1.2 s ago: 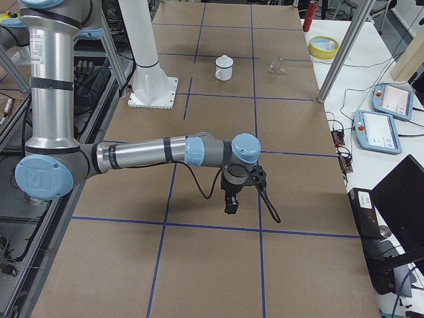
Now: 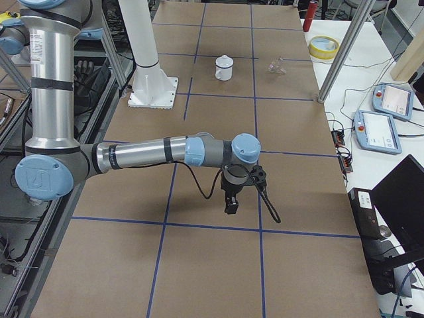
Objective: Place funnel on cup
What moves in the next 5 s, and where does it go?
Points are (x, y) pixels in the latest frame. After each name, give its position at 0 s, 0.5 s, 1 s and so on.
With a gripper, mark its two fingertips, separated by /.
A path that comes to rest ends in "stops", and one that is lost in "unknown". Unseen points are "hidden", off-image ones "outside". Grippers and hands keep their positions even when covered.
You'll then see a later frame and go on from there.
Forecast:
white lid with knob: (224, 61) (224, 61) (224, 61) (224, 61) (224, 61) (224, 61) (224, 61) (226, 58) (229, 54) (230, 50) (229, 48)
robot's left gripper: outside outside (245, 17)/(244, 22) (233, 40)/(234, 46) (222, 52)/(224, 59) (223, 55)/(224, 62) (224, 56)/(225, 63) (224, 58)/(225, 63) (226, 58)/(226, 61) (232, 39)/(232, 41) (230, 37)/(229, 39)

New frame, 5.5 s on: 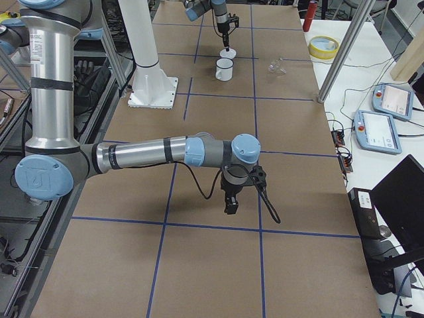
clear funnel: (276, 66) (276, 66) (276, 66) (276, 66) (276, 66) (277, 66) (278, 66) (279, 66) (280, 64) (274, 59) (258, 52)
robot's left gripper: (228, 51)/(227, 54) (226, 57)/(226, 59) (226, 58)/(226, 60) (227, 54)/(226, 60) (238, 49)/(242, 52) (258, 56)/(268, 53) (272, 63)/(282, 58) (280, 62)/(285, 59) (283, 60)/(284, 60) (283, 52)/(283, 51) (265, 37)/(265, 37)

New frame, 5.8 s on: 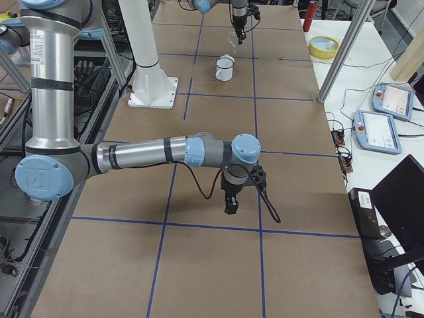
clear funnel: (233, 40) (228, 48) (223, 56) (221, 58) stops
robot's left gripper: (239, 46)/(239, 47) (231, 59)/(231, 60) (228, 64)/(228, 65) (225, 67)/(225, 68) (225, 67)/(225, 68) (225, 61)/(226, 68) (237, 36)/(237, 44) (253, 7)/(248, 14) outside outside outside

